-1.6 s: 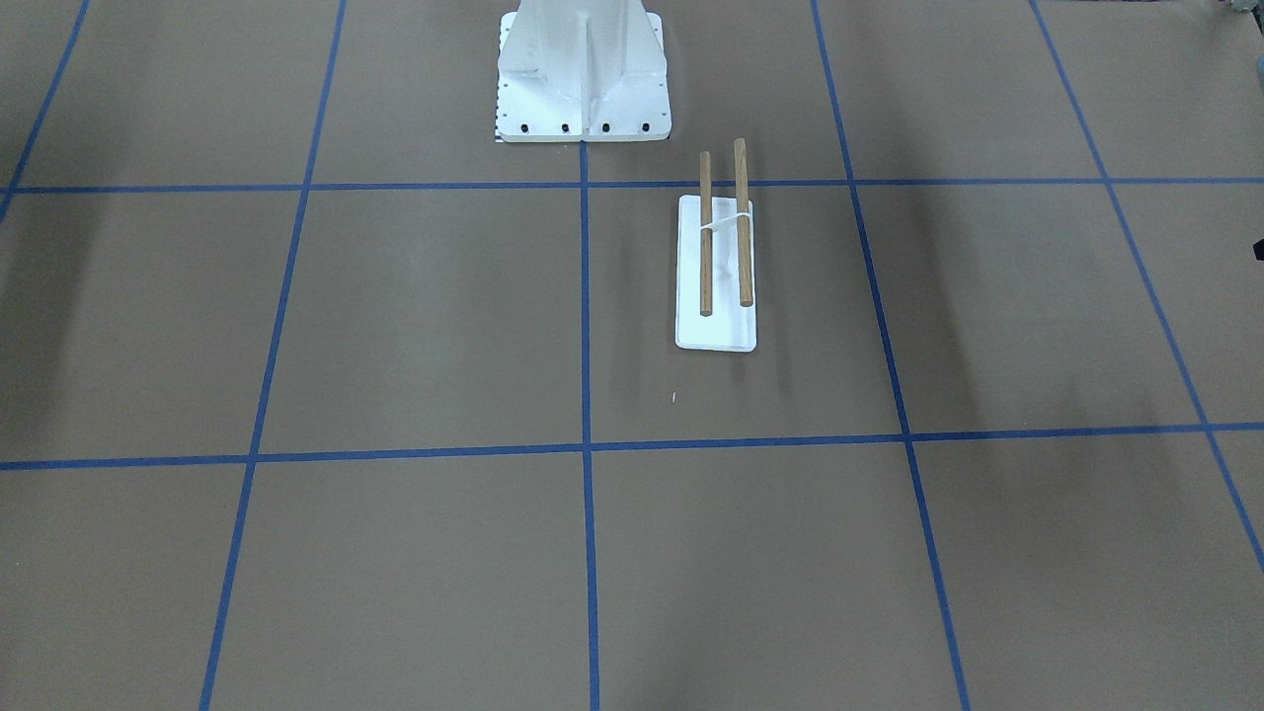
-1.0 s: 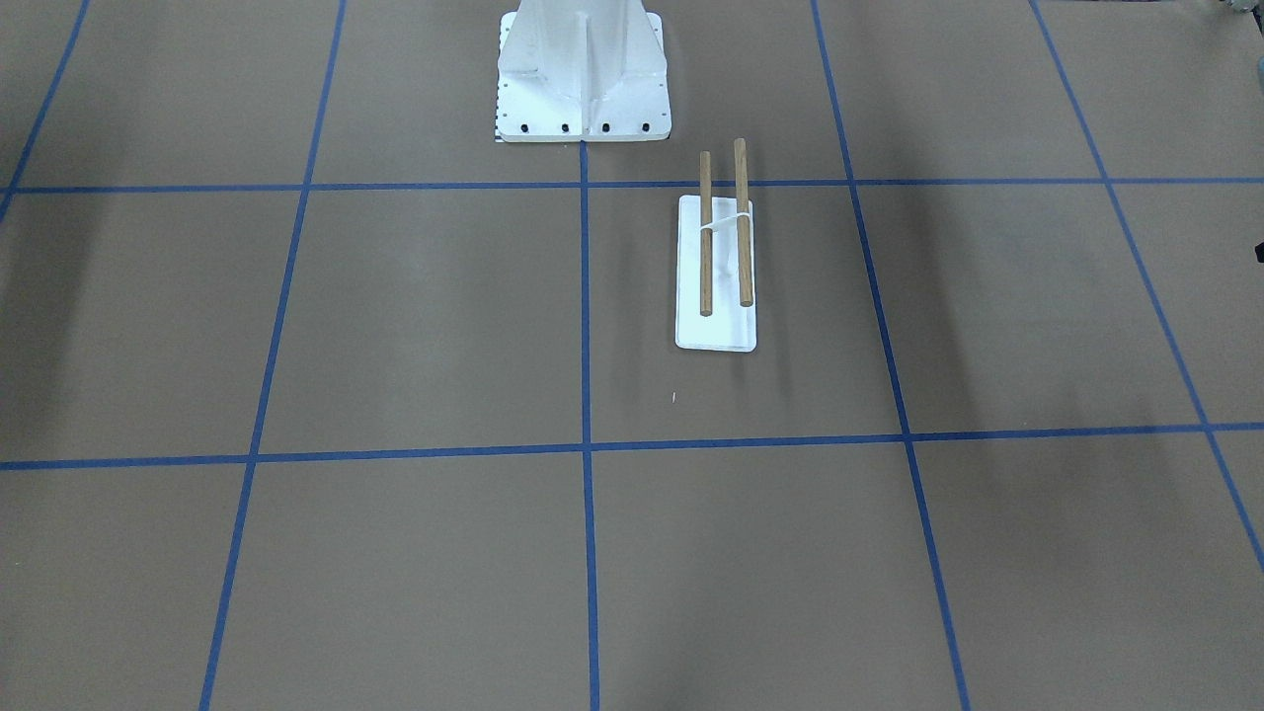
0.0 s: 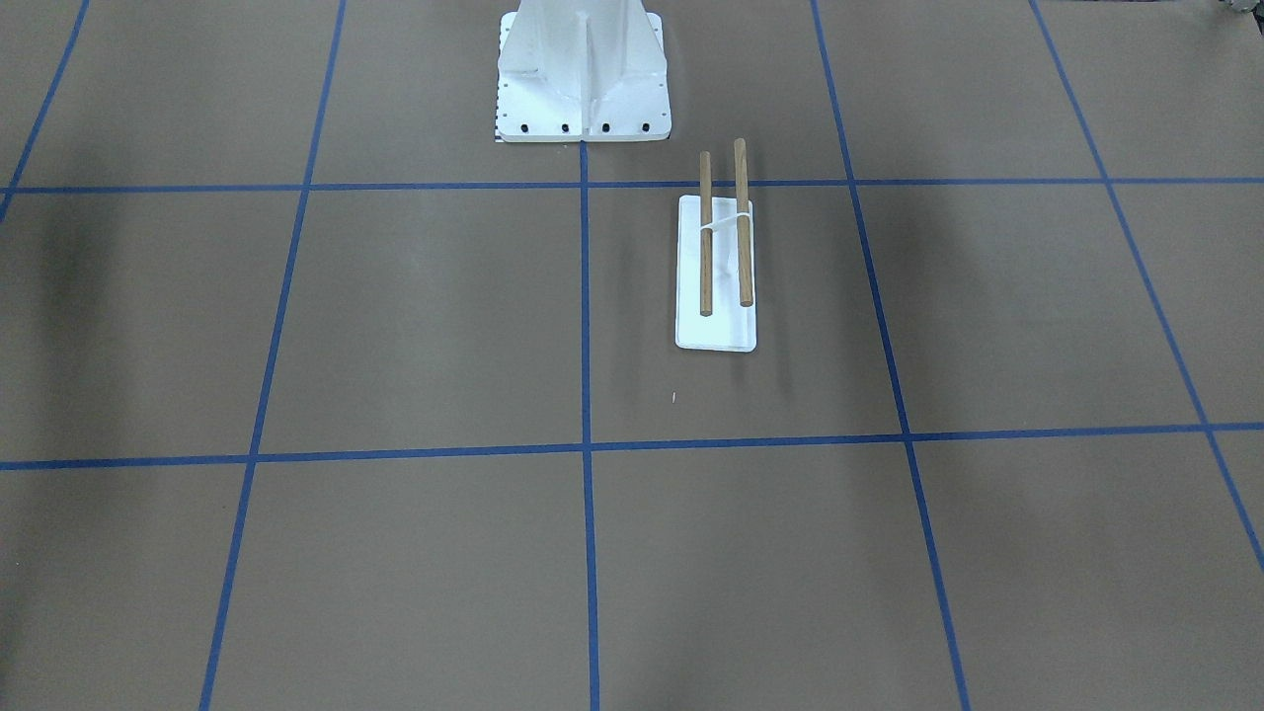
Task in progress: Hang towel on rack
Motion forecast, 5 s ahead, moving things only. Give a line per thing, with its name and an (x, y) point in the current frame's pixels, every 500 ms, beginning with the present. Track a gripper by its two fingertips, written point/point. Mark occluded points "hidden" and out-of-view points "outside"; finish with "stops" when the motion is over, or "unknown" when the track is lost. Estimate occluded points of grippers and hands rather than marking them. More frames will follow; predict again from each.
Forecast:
robot's left gripper: outside outside outside outside outside outside outside outside outside outside/(1234, 322) (1074, 353)/(1001, 309)

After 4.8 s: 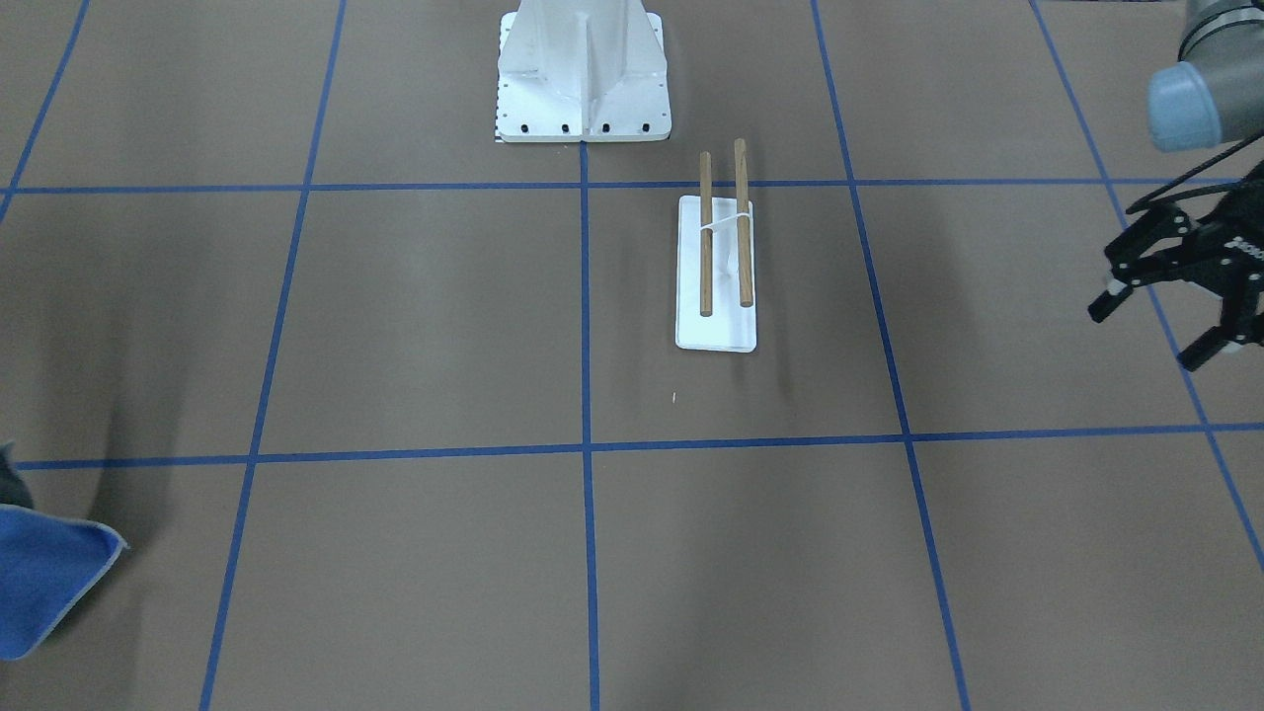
blue towel: (28, 563) (179, 488) (330, 414) (464, 344) (515, 298) (557, 261) (555, 260) (553, 259) (542, 256) (532, 253) (528, 253)
robot's left gripper: (1171, 363)/(1086, 319) (922, 327)/(867, 292) (719, 295)/(660, 280) (652, 273)/(585, 264) (607, 258)/(540, 249) (590, 256)/(538, 251) (592, 258)/(542, 254) (603, 252)/(540, 250) (599, 248)/(541, 256) (580, 241)/(531, 255) (551, 243)/(530, 249)
robot's right gripper: outside (126, 454)/(125, 455) (296, 344)/(294, 345) (433, 261)/(432, 262) (520, 193)/(519, 194) (544, 173)/(543, 173) (547, 171)/(546, 171) (542, 175)/(540, 175) (529, 183)/(527, 184) stops

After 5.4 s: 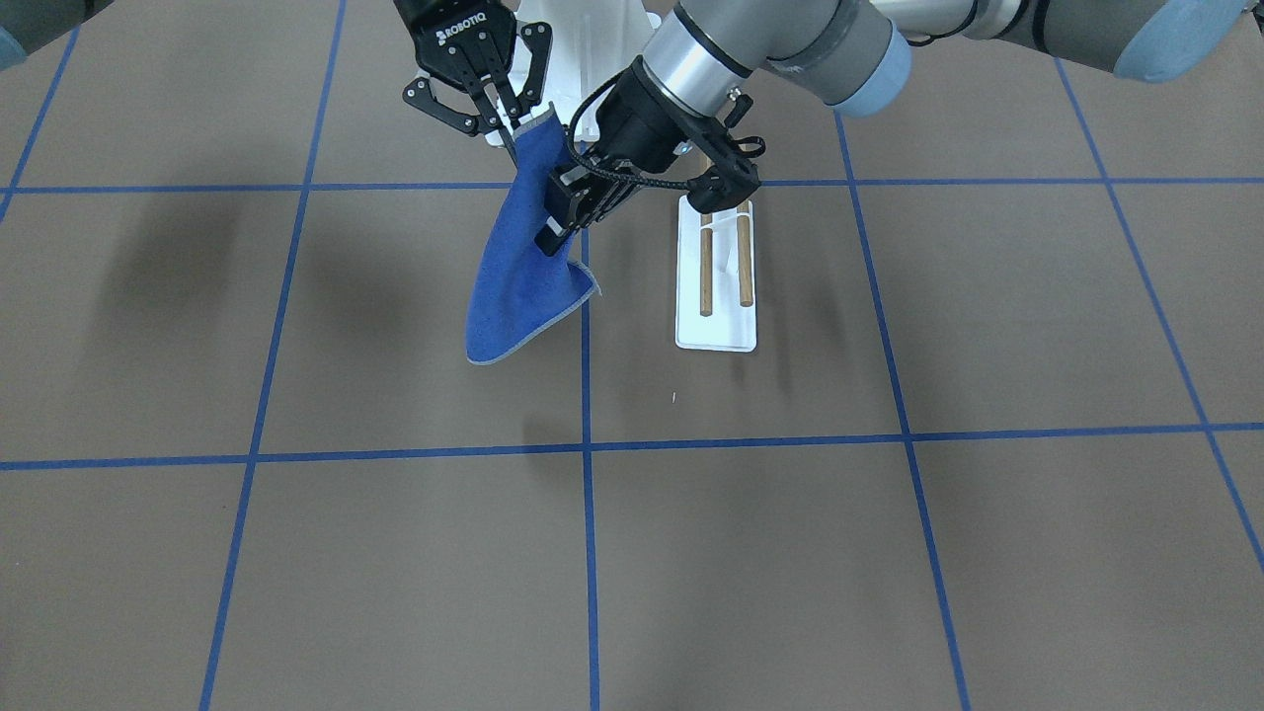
blue towel: (525, 253) (562, 266) (598, 279) (654, 264) (707, 251) (731, 263) (724, 276) (719, 286) stops
robot's left gripper: (541, 252)/(540, 252) (556, 272)/(554, 273) (609, 299)/(607, 300) (660, 251)/(658, 251) (725, 247)/(723, 246) (761, 255)/(759, 253) (785, 280)/(757, 261) (888, 349)/(821, 313) (1115, 397)/(1025, 364) outside/(1236, 369) outside
robot's right gripper: (533, 170)/(528, 173) (562, 141)/(509, 171) (520, 176)/(435, 213) (345, 304)/(247, 324) (125, 406)/(13, 439) outside outside outside outside outside outside

